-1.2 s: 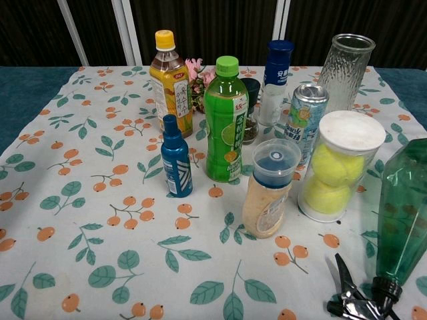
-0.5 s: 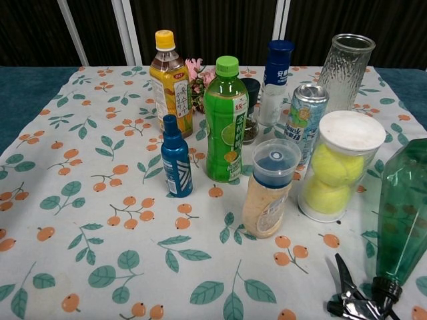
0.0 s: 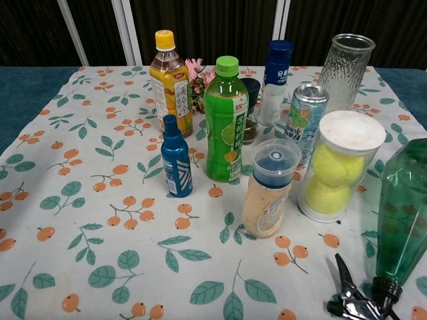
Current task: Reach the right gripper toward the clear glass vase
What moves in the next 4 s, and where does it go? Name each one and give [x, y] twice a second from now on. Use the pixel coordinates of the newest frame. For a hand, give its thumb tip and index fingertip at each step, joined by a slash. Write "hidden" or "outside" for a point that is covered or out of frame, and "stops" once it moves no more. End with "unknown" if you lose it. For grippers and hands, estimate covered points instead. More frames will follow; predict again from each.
black robot hand: outside outside outside [353, 81]/[368, 50] [339, 97]/[352, 67] [332, 102]/[342, 75] [325, 103]/[335, 78] [323, 105]/[335, 82] [327, 99]/[340, 77]

